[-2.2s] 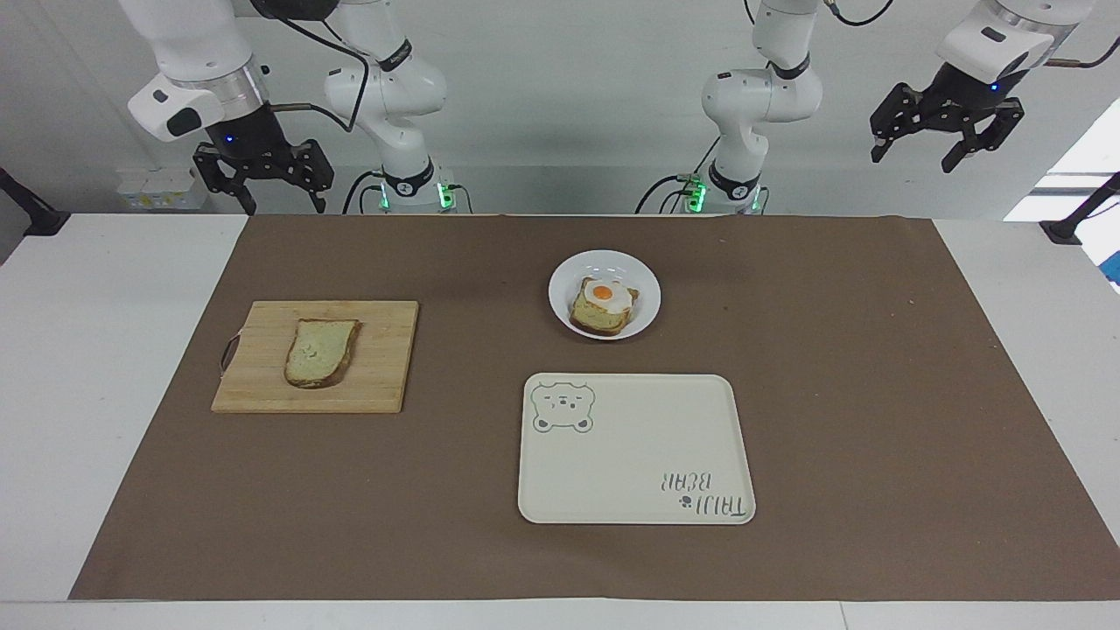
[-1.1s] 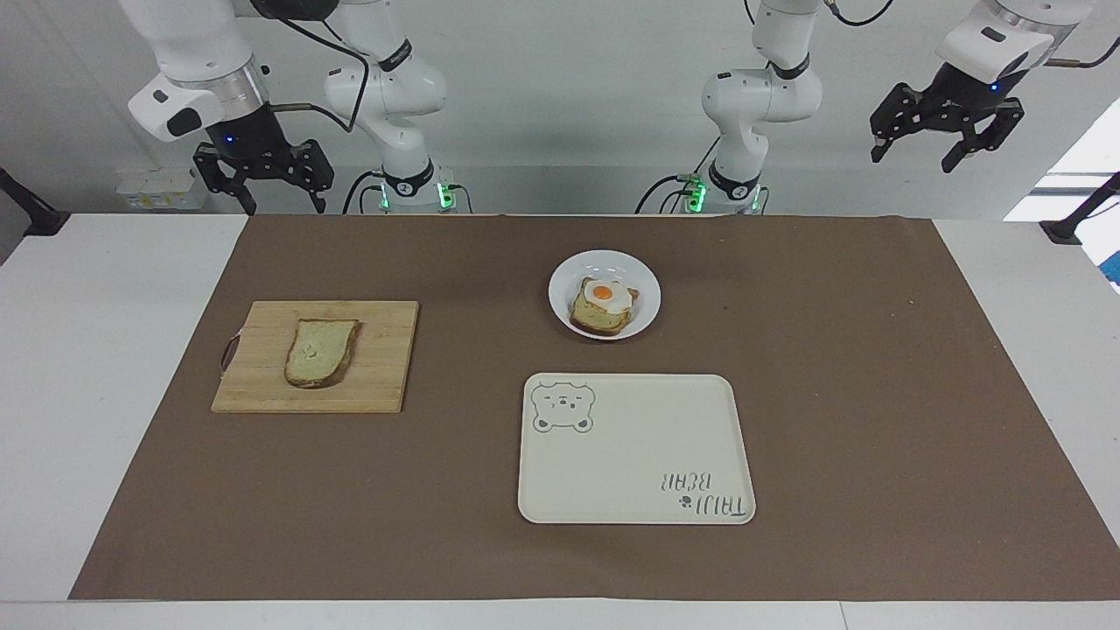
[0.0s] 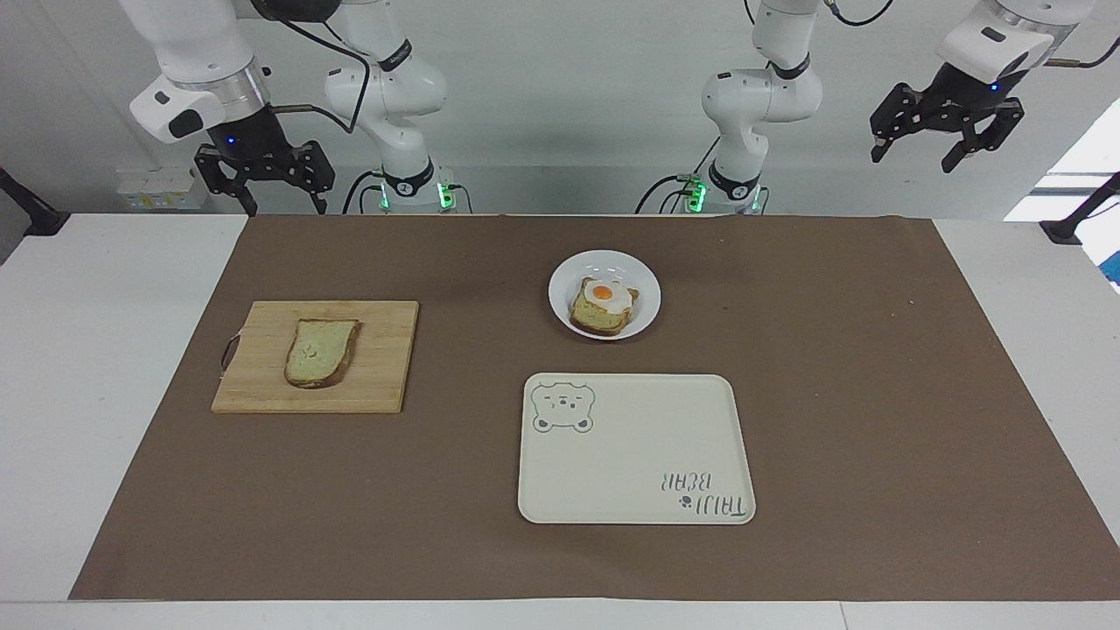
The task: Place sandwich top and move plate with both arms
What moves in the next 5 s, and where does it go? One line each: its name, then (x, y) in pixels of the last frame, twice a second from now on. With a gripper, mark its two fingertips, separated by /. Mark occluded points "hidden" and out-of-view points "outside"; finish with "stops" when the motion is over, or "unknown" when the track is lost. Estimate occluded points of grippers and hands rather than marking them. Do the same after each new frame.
robot's right gripper: (255, 211)/(320, 209) (255, 212)/(319, 210) (255, 212)/(319, 210) (255, 212)/(319, 210) (255, 214)/(319, 212) (256, 231)/(320, 229) (248, 244)/(310, 245) (241, 270)/(301, 270) (247, 322)/(304, 319) (245, 353)/(295, 352) (271, 364)/(315, 363)

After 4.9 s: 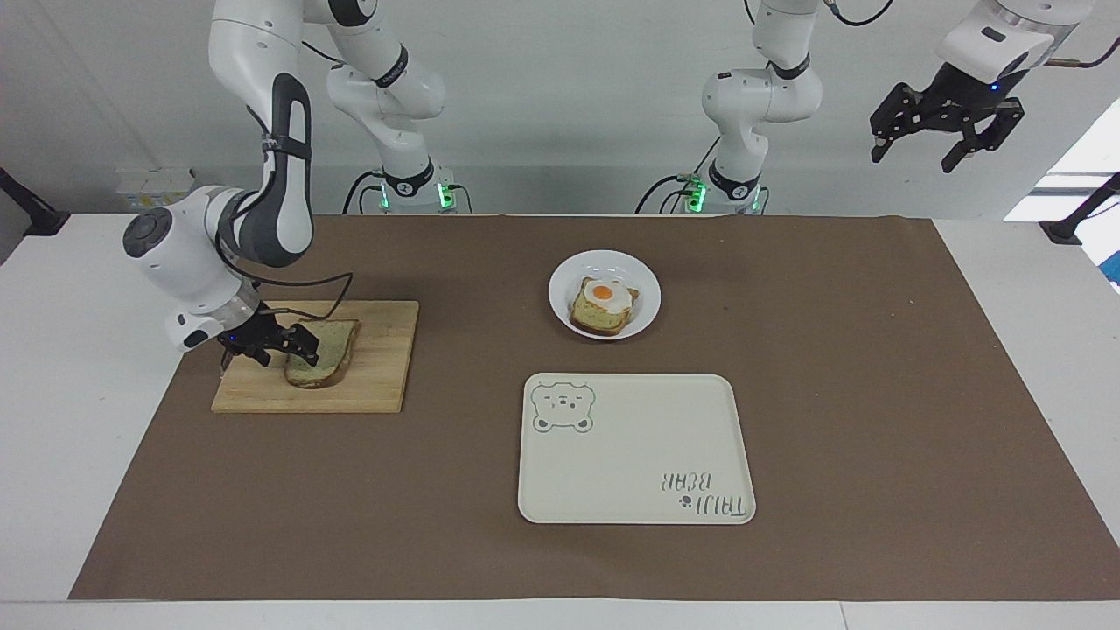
plain bread slice: (322, 352) (322, 352) (322, 352) (323, 354) (319, 351) (323, 331) (380, 317) (467, 313) (550, 306) (604, 309) (613, 309)
robot's right gripper: (268, 362)/(313, 362) (276, 364)/(319, 363) (290, 367)/(313, 366) (297, 367)/(305, 367) (292, 367)/(299, 366) (290, 338)/(298, 336) (346, 330)/(354, 326) (443, 326)/(451, 324) (526, 315)/(534, 313) (589, 318)/(597, 316) (590, 317)/(597, 315)

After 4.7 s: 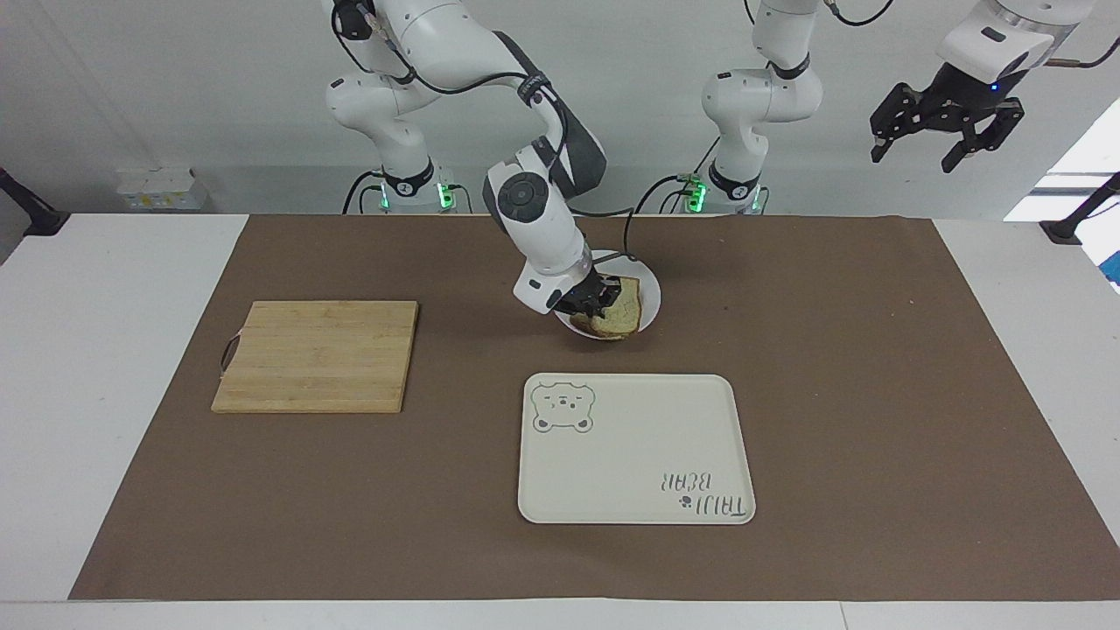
robot's left gripper: (879, 157)/(945, 165) (879, 157)/(945, 165) (879, 157)/(945, 165) (879, 157)/(945, 165) (879, 157)/(945, 165) (879, 157)/(945, 165) (878, 157)/(944, 165) (858, 156)/(921, 170) (801, 182)/(850, 205) (744, 244)/(774, 262) (694, 270)/(715, 287)
robot's right gripper: (592, 317)/(600, 315) (590, 320)/(597, 318) (589, 323)/(596, 322) (577, 327)/(603, 320) (540, 343)/(586, 334) (478, 345)/(529, 336) (419, 329)/(474, 324) (359, 289)/(415, 289) (294, 262)/(354, 261) (249, 222)/(314, 225) (243, 202)/(307, 206)

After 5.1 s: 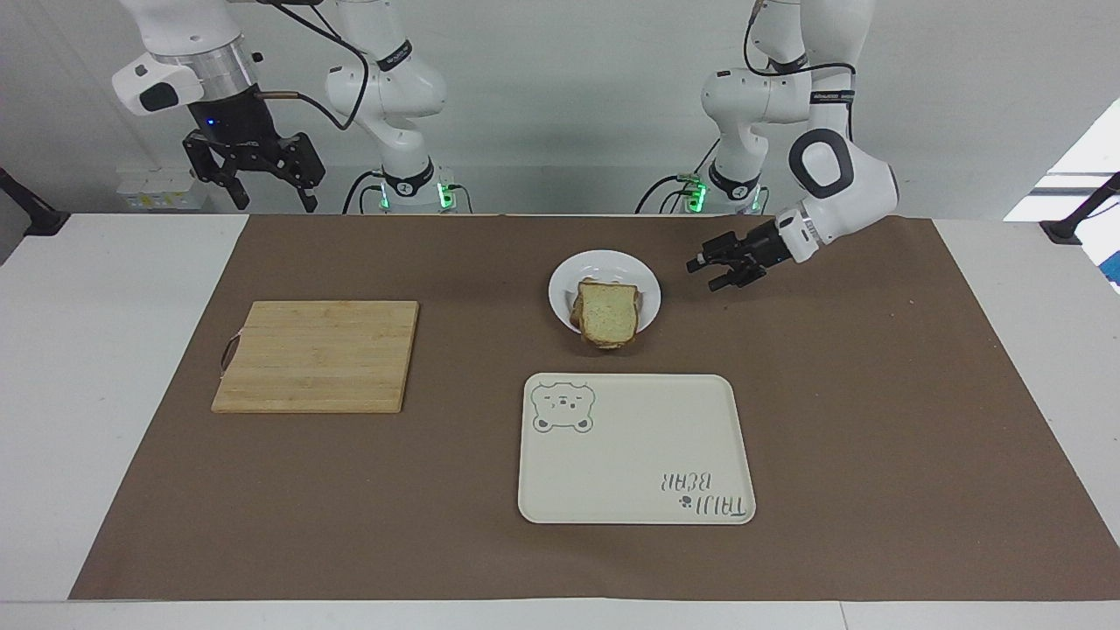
plain bread slice: (609, 315) (609, 315) (608, 314) (604, 313) (599, 314) (613, 326) (634, 373) (658, 436) (663, 466) stops
white round plate: (604, 294) (604, 294) (604, 294) (601, 293) (597, 294) (607, 306) (620, 345) (644, 403) (649, 432) stops
bread slice with fried egg: (604, 306) (604, 306) (604, 306) (601, 306) (597, 307) (608, 318) (625, 360) (650, 422) (655, 452) stops
robot's left gripper: (689, 271)/(708, 288) (662, 275)/(675, 293) (643, 286)/(653, 299) (645, 295)/(646, 296) (639, 293)/(640, 294) (654, 303)/(654, 304) (671, 340)/(671, 341) (697, 392)/(697, 392) (700, 419)/(701, 419) (696, 418)/(702, 420) (717, 402)/(743, 414)

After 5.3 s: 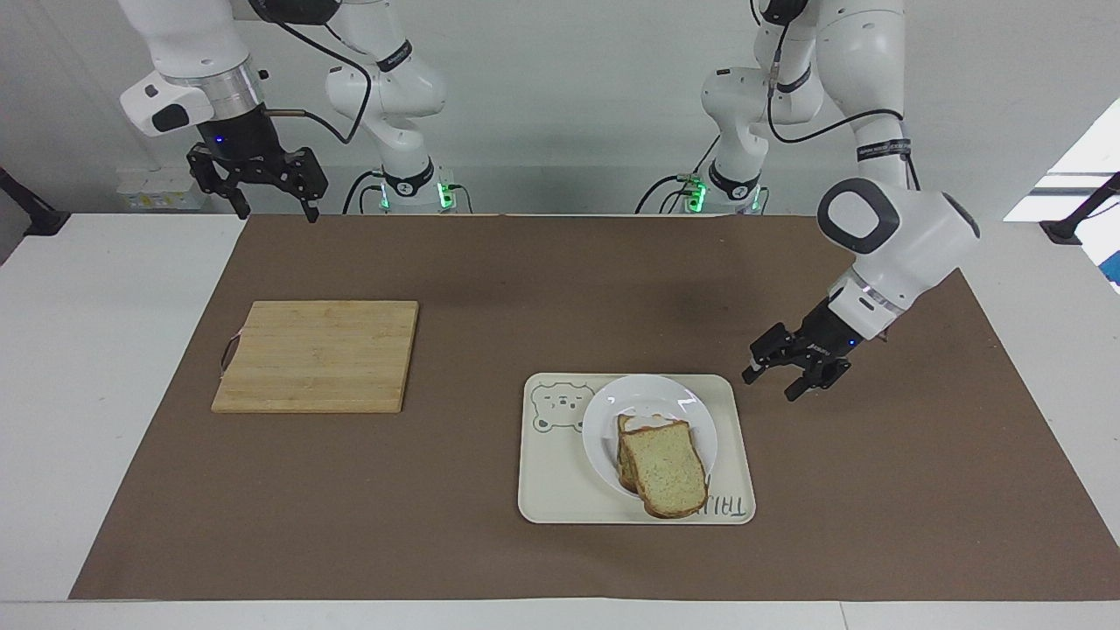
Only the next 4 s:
robot's left gripper: (747, 382)/(786, 397) (833, 330)/(896, 349) (878, 254)/(949, 269) (899, 199)/(974, 211) (900, 178)/(973, 185) (895, 173)/(965, 179) (882, 173)/(951, 178) (868, 171)/(934, 177) (875, 173)/(941, 177)

